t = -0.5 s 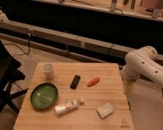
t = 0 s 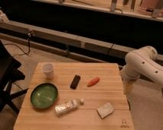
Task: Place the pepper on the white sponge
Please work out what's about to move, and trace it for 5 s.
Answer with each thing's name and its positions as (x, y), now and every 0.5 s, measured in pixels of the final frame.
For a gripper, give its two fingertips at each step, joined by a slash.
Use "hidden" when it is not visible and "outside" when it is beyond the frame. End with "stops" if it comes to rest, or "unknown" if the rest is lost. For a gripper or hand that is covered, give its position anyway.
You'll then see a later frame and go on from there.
robot's right gripper: (126, 93)/(121, 75) (126, 93)/(121, 75) (126, 93)/(121, 75) (120, 93)/(115, 75) (116, 93)/(111, 75) (112, 92)/(107, 75) (106, 91)/(101, 74) (105, 89)/(99, 73) (104, 88)/(98, 72) (103, 86)/(97, 71) (102, 87)/(96, 72)

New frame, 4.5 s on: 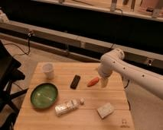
robot's right gripper: (103, 86)/(97, 71) (102, 87)/(96, 72) (101, 87)/(95, 72) (100, 87)/(94, 73) (100, 88)/(94, 74) (100, 88)/(94, 75) stops

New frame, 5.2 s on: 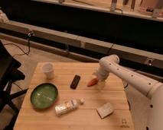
red pepper: (93, 82) (94, 82) (95, 82) (96, 82) (97, 82) (97, 82) (98, 82) (99, 83) (100, 83) stops
robot's right gripper: (100, 89)/(93, 76) (98, 89)/(90, 76) (97, 88)/(91, 79) (94, 83)/(93, 82) (94, 83)/(93, 82) (95, 82)/(95, 81) (97, 82)/(97, 81) (98, 82)/(97, 81) (99, 82)/(99, 82) (102, 84)/(102, 83) (103, 85)/(102, 84)

